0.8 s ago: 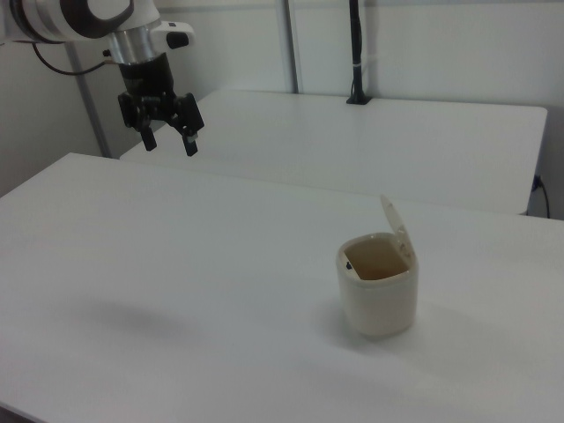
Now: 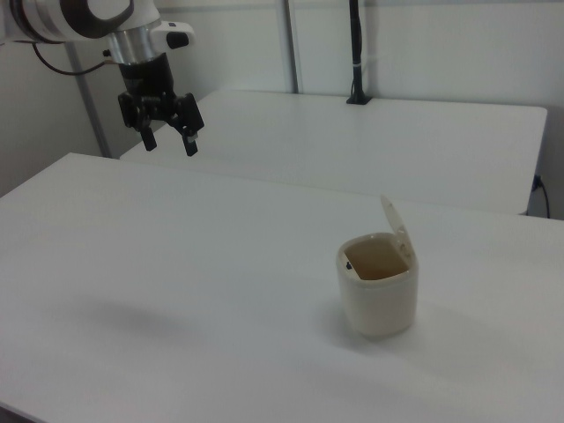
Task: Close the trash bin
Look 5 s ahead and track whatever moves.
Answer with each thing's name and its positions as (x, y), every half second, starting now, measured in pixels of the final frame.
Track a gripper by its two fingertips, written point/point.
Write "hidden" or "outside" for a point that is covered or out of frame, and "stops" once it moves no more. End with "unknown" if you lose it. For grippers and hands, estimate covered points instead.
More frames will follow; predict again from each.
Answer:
white trash bin lid: (397, 229) (397, 229) (397, 229) (397, 229) (397, 229) (397, 229) (397, 229) (396, 230) (390, 236) (385, 241) (380, 247)
gripper: (192, 155)/(154, 150) (187, 159)/(162, 155) (175, 159)/(175, 159) (192, 165)/(192, 165) (248, 170)/(247, 170) (323, 177)/(322, 176) (389, 176)/(389, 175) (410, 190)/(410, 190) (410, 201)/(409, 201) (394, 228)/(394, 228) (365, 243)/(365, 243)

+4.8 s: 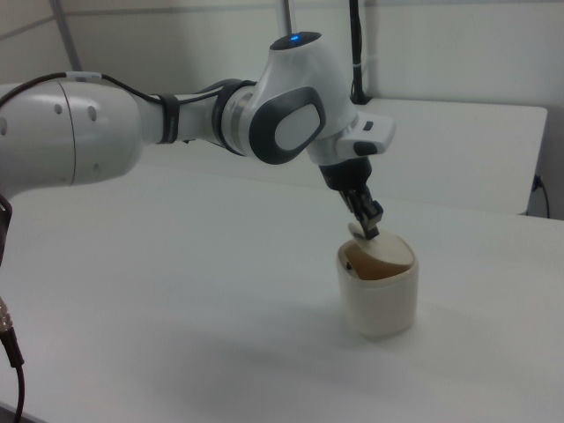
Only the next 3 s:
white trash bin lid: (382, 244) (379, 251) (377, 256) stops
gripper: (374, 236)/(374, 236) (364, 254)/(364, 254) (364, 252)/(364, 252) (311, 207)/(311, 206) (215, 166)/(215, 166) (201, 162)/(184, 159) (194, 161)/(161, 156)

